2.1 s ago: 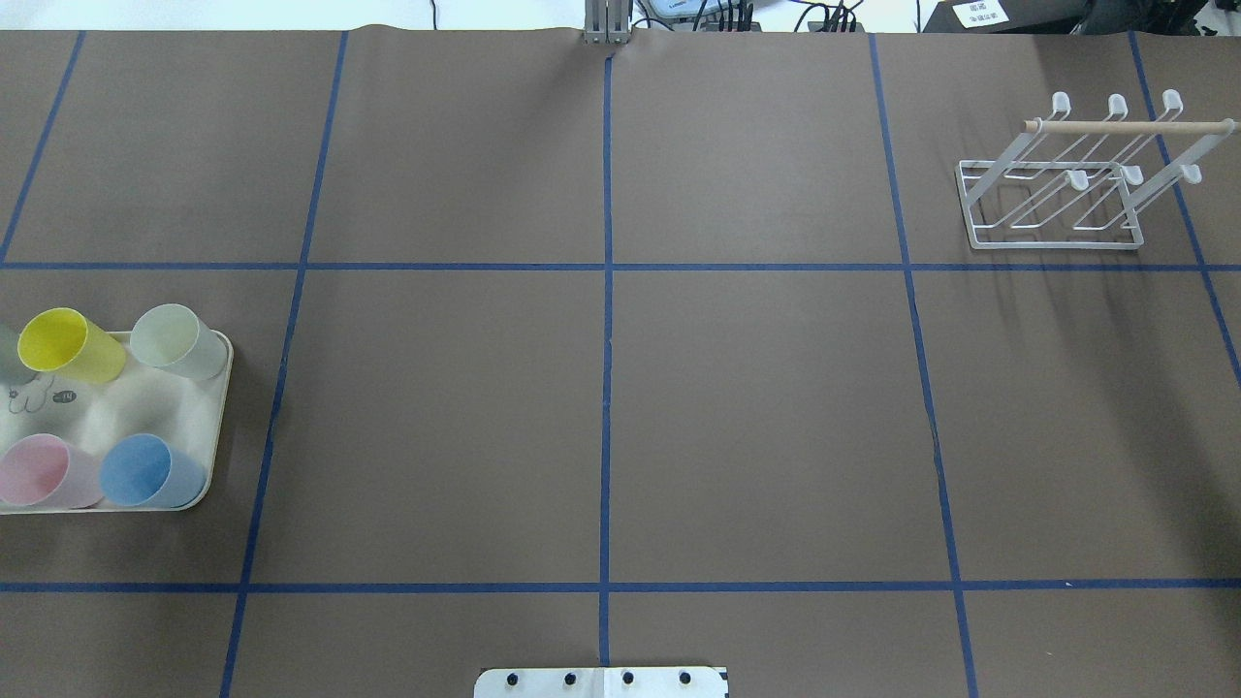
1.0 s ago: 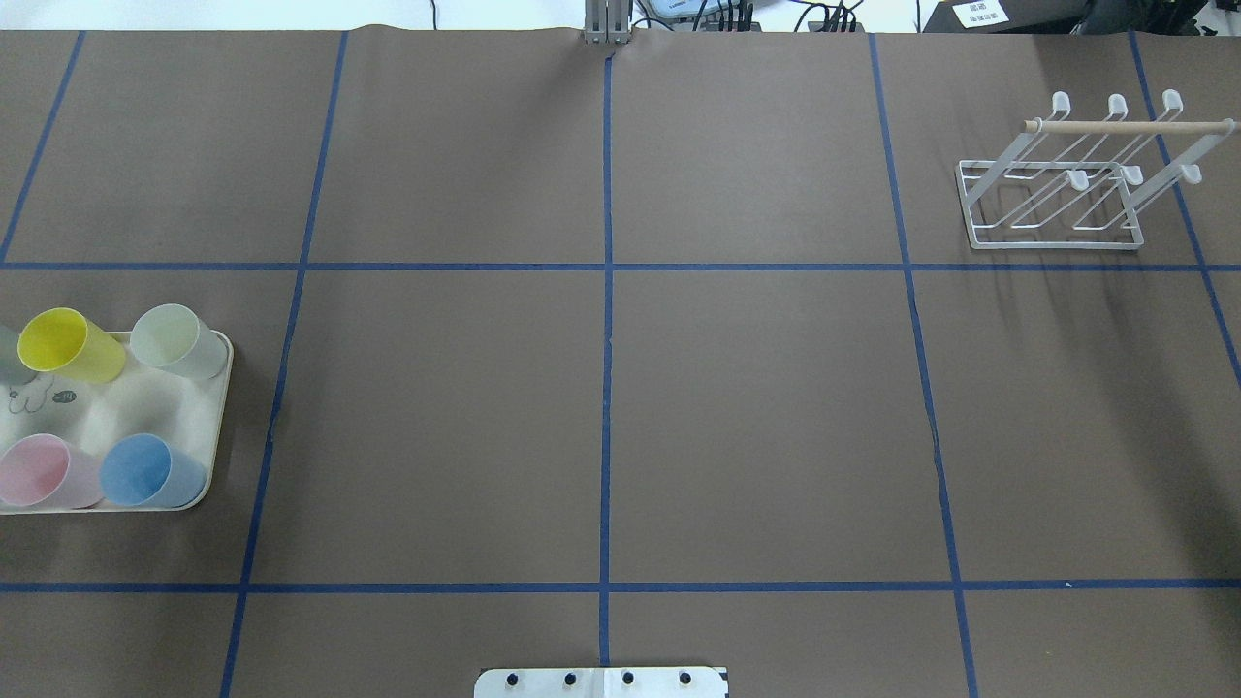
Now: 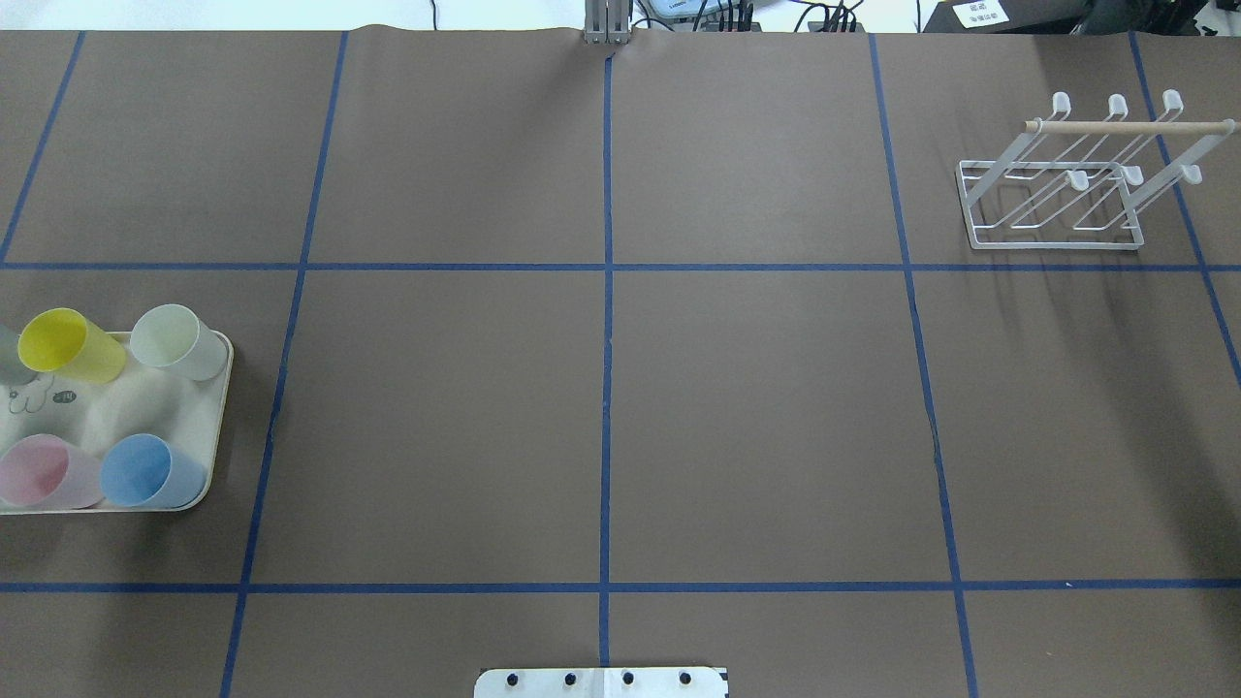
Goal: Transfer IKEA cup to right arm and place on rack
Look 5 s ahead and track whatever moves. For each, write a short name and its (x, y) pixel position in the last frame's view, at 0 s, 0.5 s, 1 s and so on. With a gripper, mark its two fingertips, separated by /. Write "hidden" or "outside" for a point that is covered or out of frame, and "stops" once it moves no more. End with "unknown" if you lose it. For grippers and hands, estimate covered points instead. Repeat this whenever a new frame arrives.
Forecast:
grey cup: (4, 355) (4, 355) (3, 349) (1, 332) (6, 284) (15, 222) (239, 227) (465, 233) (543, 196) (553, 178) (562, 176)
robot's left gripper: outside outside outside outside outside outside (252, 229)/(255, 227) (461, 278)/(464, 274) (538, 240)/(539, 236) (538, 212)/(538, 208) (561, 226)/(562, 221)
robot's right gripper: outside outside outside outside outside (1228, 283)/outside (1032, 243)/(1082, 252) (834, 224)/(886, 255) (675, 237)/(722, 298) (640, 201)/(651, 296) (647, 171)/(634, 276)

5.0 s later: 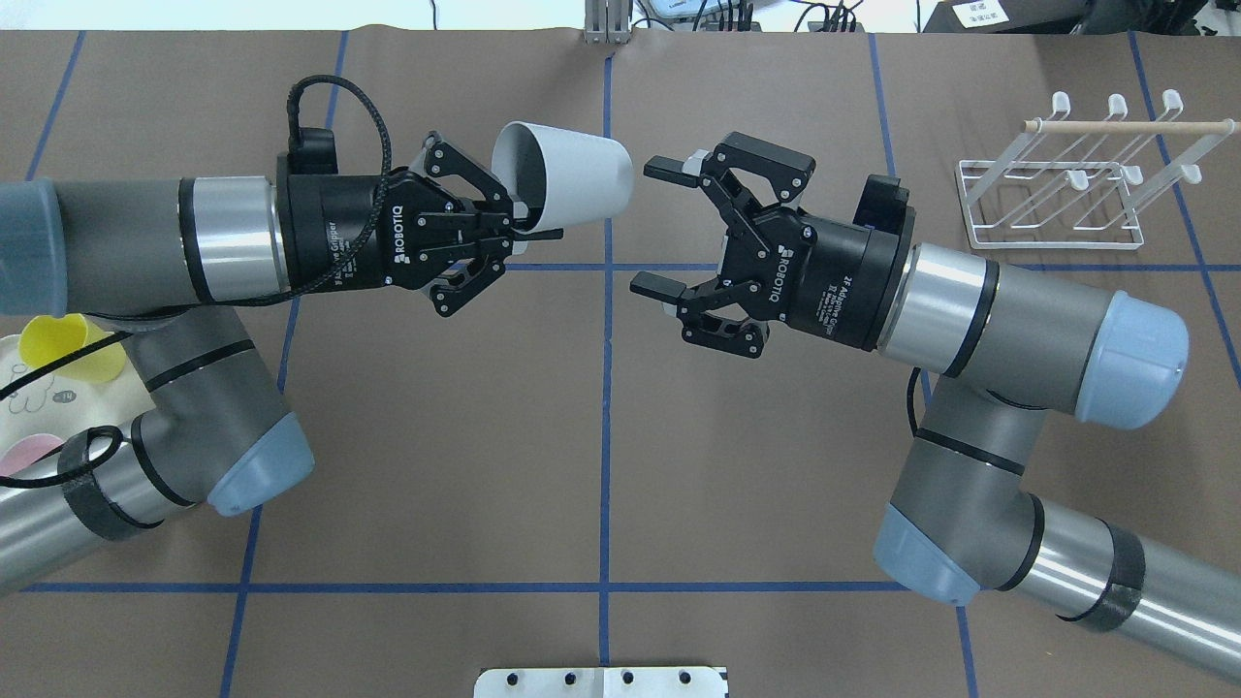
grey cup: (562, 176) (588, 200) (603, 222) (611, 232) (628, 222) (714, 184) (920, 138) (1063, 141) (1121, 170) (1113, 179) (1101, 180)
robot's left gripper: (562, 226)/(563, 222) (586, 253)/(587, 249) (597, 272)/(598, 267) (605, 279)/(606, 274) (589, 295)/(595, 233) (445, 269)/(460, 179) (281, 238)/(312, 186) (132, 203)/(181, 178) (82, 205)/(135, 186) (69, 211)/(122, 192) (3, 273)/(61, 263)
robot's right gripper: (647, 171)/(634, 276) (646, 173)/(632, 278) (646, 173)/(632, 278) (640, 178)/(628, 272) (643, 174)/(633, 253) (763, 135)/(763, 193) (927, 91)/(954, 121) (1080, 110)/(1125, 120) (1117, 138)/(1167, 141) (1106, 150)/(1156, 152) (1089, 155)/(1139, 156)

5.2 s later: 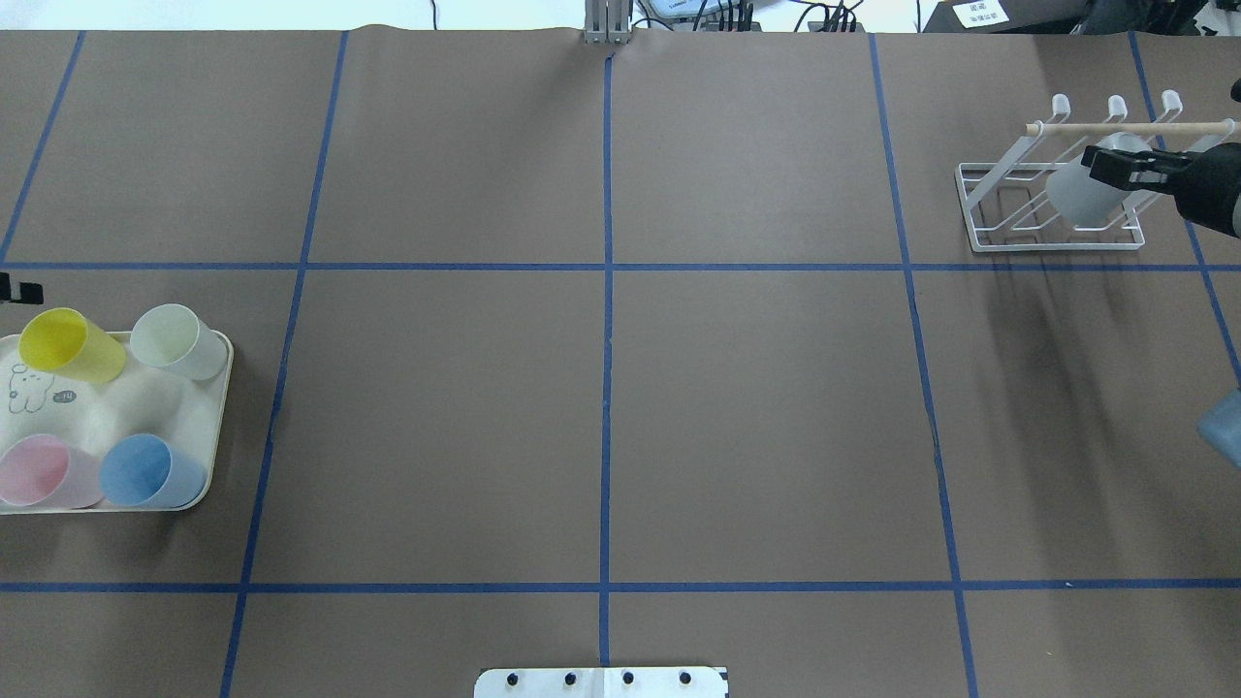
grey cup: (1098, 180) (1076, 190) (1059, 201) stops
light blue cup: hidden hidden hidden hidden hidden hidden hidden (76, 178) (222, 199) (416, 226) (558, 274)
robot's left gripper: outside/(31, 296) outside outside outside outside outside outside outside (231, 170)/(232, 168) (445, 243)/(445, 240) (547, 324)/(546, 321)
robot's right gripper: (1085, 155)/(1135, 156) (1073, 156)/(1127, 157) (1065, 152)/(1134, 152) (1064, 148)/(1132, 148) (1055, 159)/(1117, 167) (1026, 177)/(1079, 192) (921, 225)/(951, 257) (820, 270)/(843, 311) (788, 277)/(801, 333) (742, 257)/(748, 330) (705, 253)/(701, 339)

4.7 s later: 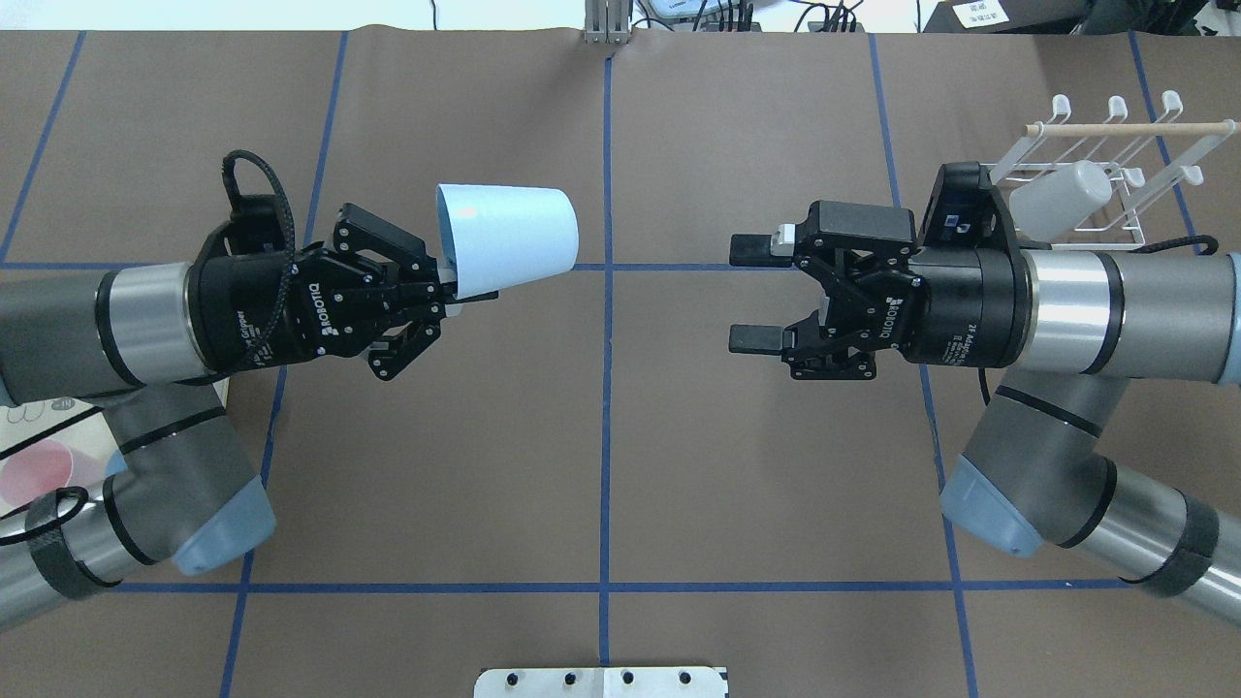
light blue cup: (506, 239) (594, 297) (633, 313) (652, 321) (677, 301) (766, 238) (921, 187) (1076, 136) (1159, 138) (1171, 160) (1164, 159)
robot's left gripper: (498, 282)/(498, 279) (586, 343)/(586, 340) (620, 358)/(620, 354) (639, 366)/(639, 362) (629, 378)/(626, 323) (481, 299)/(475, 207) (329, 239)/(349, 177) (229, 204)/(270, 162) (179, 203)/(231, 174) stops
robot's right gripper: (728, 254)/(727, 335) (688, 260)/(684, 347) (675, 272)/(672, 359) (660, 280)/(657, 357) (660, 277)/(657, 341) (771, 205)/(768, 257) (923, 177)/(941, 203) (1080, 119)/(1121, 129) (1148, 140)/(1198, 142) (1156, 158)/(1203, 161) (1144, 150)/(1191, 154)

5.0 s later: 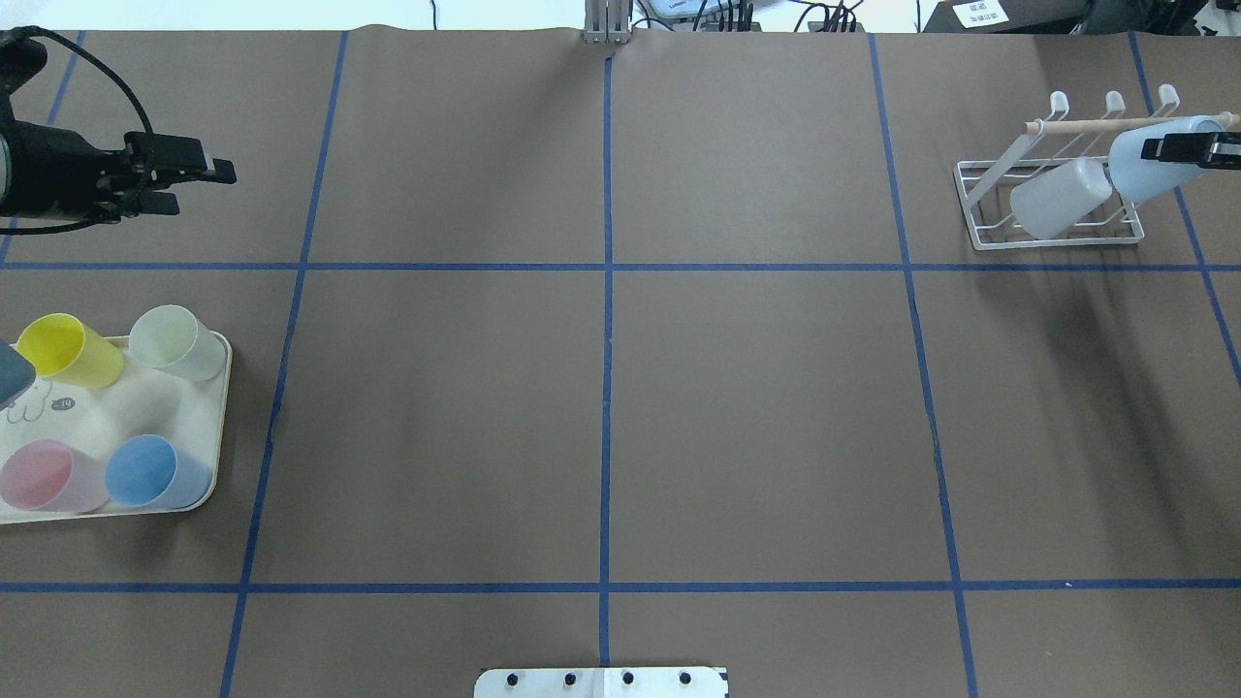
light blue cup: (1163, 159) (1163, 164) (1146, 172) (1109, 196) stops
pink cup: (52, 477) (52, 477) (52, 477) (52, 477) (52, 477) (52, 477) (50, 477) (45, 478) (40, 479) (24, 410) (102, 279)
robot's left gripper: (175, 202)/(228, 174) (176, 201)/(229, 174) (175, 202)/(229, 174) (139, 195)/(196, 176) (3, 269)/(71, 261) outside outside/(22, 448) outside/(30, 483) (0, 494)/(2, 494) outside (57, 302)/(58, 301)
robot's right gripper: (1144, 150)/(1191, 154) (1143, 157)/(1190, 161) (1127, 164)/(1173, 167) (1108, 165)/(1170, 170) (1099, 177)/(1155, 185) (1090, 189)/(1141, 203) (1086, 195)/(1136, 210) (1084, 199)/(1132, 216) (1081, 194)/(1129, 212) (1063, 172)/(1109, 194) (1011, 160)/(1053, 197)

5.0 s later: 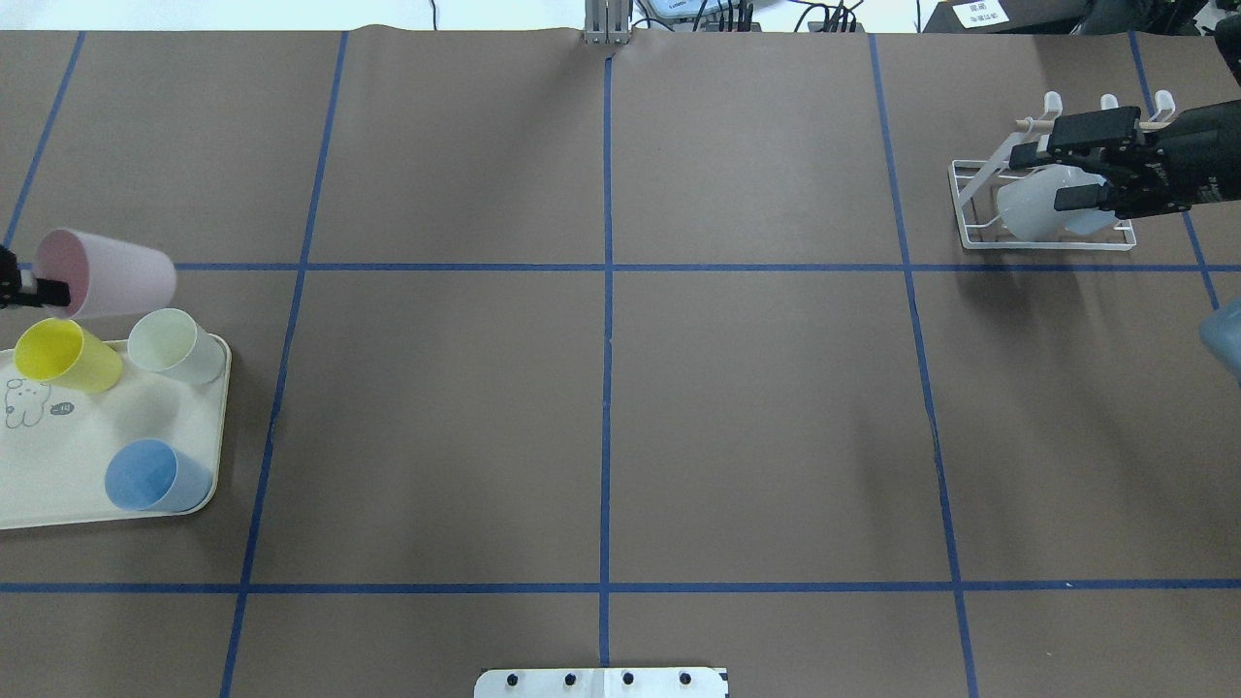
pink cup: (105, 275) (301, 209) (440, 238) (483, 264) (528, 260) (556, 246) (574, 236) (586, 234) (606, 244) (621, 251) (624, 254)
robot's left gripper: (61, 299)/(63, 298) (281, 235)/(282, 233) (415, 272)/(416, 270) (453, 303)/(453, 301) (501, 302)/(501, 300) (529, 293)/(529, 290) (554, 287)/(553, 283) (562, 290)/(562, 287) (586, 299)/(586, 296) (597, 307)/(596, 303) (602, 313)/(600, 299)
robot's right gripper: (1010, 160)/(1051, 198) (948, 152)/(982, 210) (904, 120)/(925, 203) (835, 105)/(846, 201) (777, 125)/(778, 223) (710, 127)/(711, 226) (684, 151)/(680, 246) (674, 173)/(664, 267) (664, 192)/(654, 285) (659, 196)/(650, 283) (653, 208)/(645, 274)

